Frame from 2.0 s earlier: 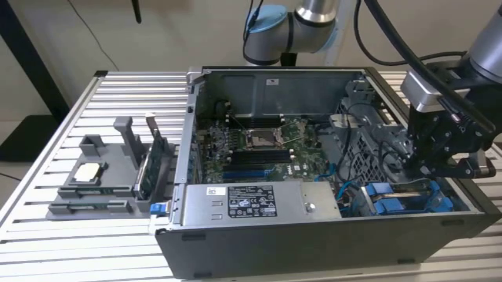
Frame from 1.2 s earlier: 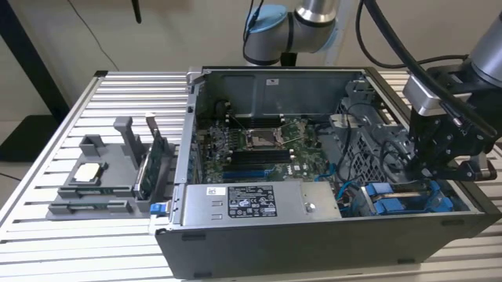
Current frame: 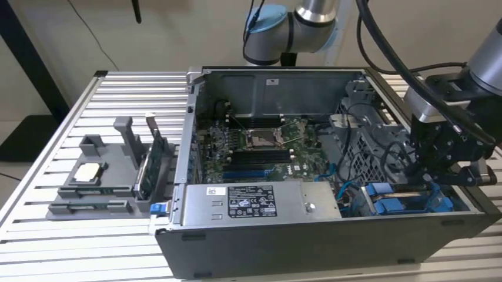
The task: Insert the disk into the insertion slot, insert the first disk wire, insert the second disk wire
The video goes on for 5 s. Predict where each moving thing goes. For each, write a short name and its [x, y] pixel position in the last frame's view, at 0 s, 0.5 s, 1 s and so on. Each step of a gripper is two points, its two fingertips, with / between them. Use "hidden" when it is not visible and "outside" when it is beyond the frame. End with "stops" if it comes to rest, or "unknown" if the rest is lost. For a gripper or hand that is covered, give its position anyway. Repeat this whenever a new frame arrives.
black disk cable: [391, 157] [392, 158] [392, 158] [392, 159] [392, 159] [392, 158] [392, 158] [396, 156] [400, 154] stops
gripper: [415, 176]/[418, 182] [415, 177]/[418, 182] [415, 178]/[418, 183] [414, 180]/[417, 185] [413, 179]/[417, 186] [412, 178]/[418, 187] [416, 173]/[422, 183] [419, 168]/[426, 178] [423, 163]/[430, 173] stops

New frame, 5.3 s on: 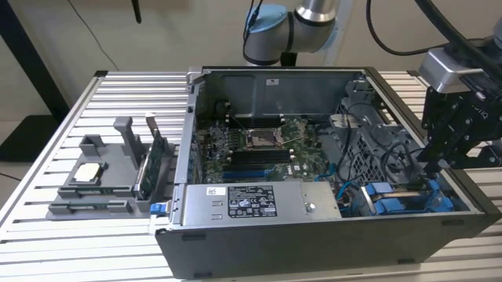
gripper: [426, 160]/[432, 170] [426, 160]/[432, 170] [428, 157]/[435, 167] [430, 156]/[437, 166] [433, 155]/[440, 165] [436, 155]/[443, 164] stops

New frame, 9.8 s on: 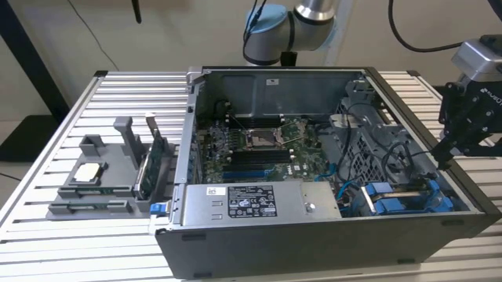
gripper: [439, 154]/[442, 158] [440, 155]/[441, 157] [441, 156]/[441, 156] [440, 153]/[444, 158] [441, 150]/[449, 162] [442, 152]/[451, 164] [441, 155]/[449, 167] [440, 159]/[444, 165] [439, 159]/[443, 164] [440, 160]/[442, 163] [439, 156]/[441, 159]

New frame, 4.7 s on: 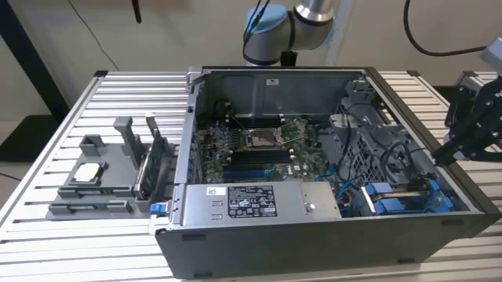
black disk cable: [409, 152] [407, 149] [402, 146] [396, 143] [390, 141] [386, 140] stops
gripper: [440, 158]/[442, 162] [437, 155]/[439, 158] [431, 151]/[433, 154] [425, 146]/[427, 149] [415, 143]/[417, 147] [408, 146]/[410, 149] [407, 148]/[409, 151] stops

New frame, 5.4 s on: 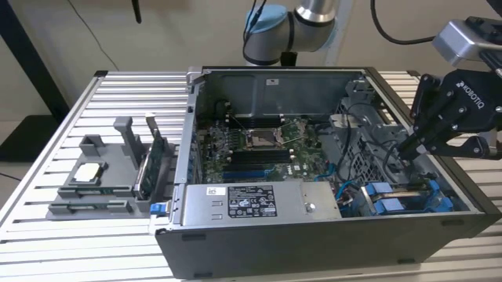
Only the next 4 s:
gripper: [405, 152]/[407, 155] [405, 153]/[407, 157] [405, 156]/[406, 159] [404, 158]/[405, 162] [403, 161]/[404, 164] [401, 163]/[403, 166] stops

